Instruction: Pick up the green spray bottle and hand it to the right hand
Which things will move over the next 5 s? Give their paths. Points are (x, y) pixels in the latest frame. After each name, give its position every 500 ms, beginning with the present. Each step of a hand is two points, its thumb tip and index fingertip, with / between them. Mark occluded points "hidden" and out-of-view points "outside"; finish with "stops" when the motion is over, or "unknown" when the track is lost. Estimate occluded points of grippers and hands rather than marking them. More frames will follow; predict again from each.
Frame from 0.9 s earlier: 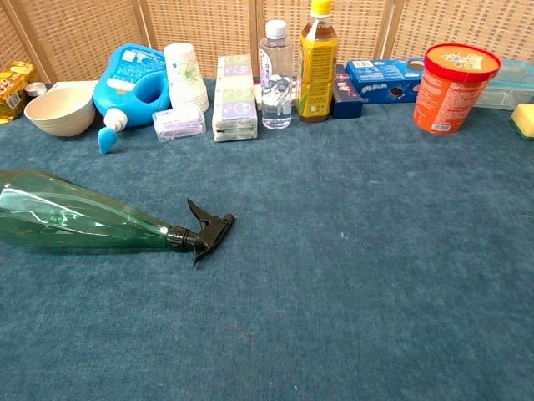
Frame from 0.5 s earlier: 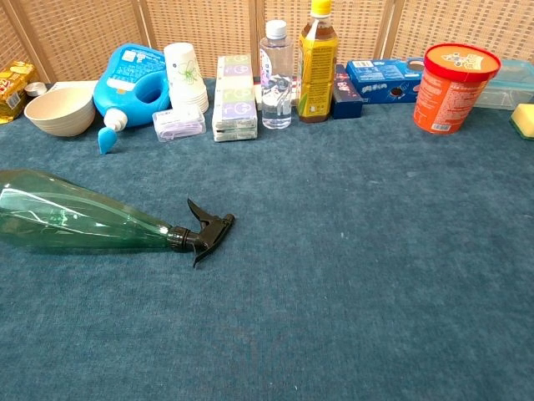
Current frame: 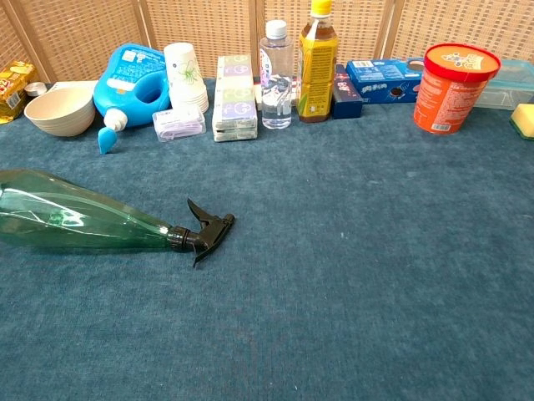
green spray bottle: (85, 217) (85, 217) (85, 217) (86, 215) (92, 157) (90, 87) (135, 53) (208, 60) (268, 67) (285, 77) (294, 82)
left robot hand: outside (16, 238)/(83, 147) (24, 250)/(87, 164) (28, 249)/(76, 182) (44, 205)/(80, 128) (78, 143)/(106, 48) (139, 109)/(163, 15) (204, 120)/(229, 32) (263, 124)/(284, 43) (279, 138)/(297, 61) (287, 150)/(306, 68)

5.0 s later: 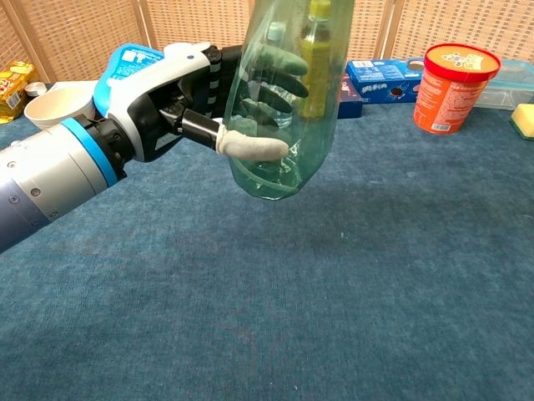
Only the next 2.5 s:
green spray bottle: (294, 82) (300, 83) (295, 76) (324, 81) (362, 85) (387, 87)
left robot hand: (287, 150)/(306, 68) (289, 151)/(309, 63) (258, 149)/(266, 35) (213, 168)/(226, 61) (77, 126)/(89, 13) outside

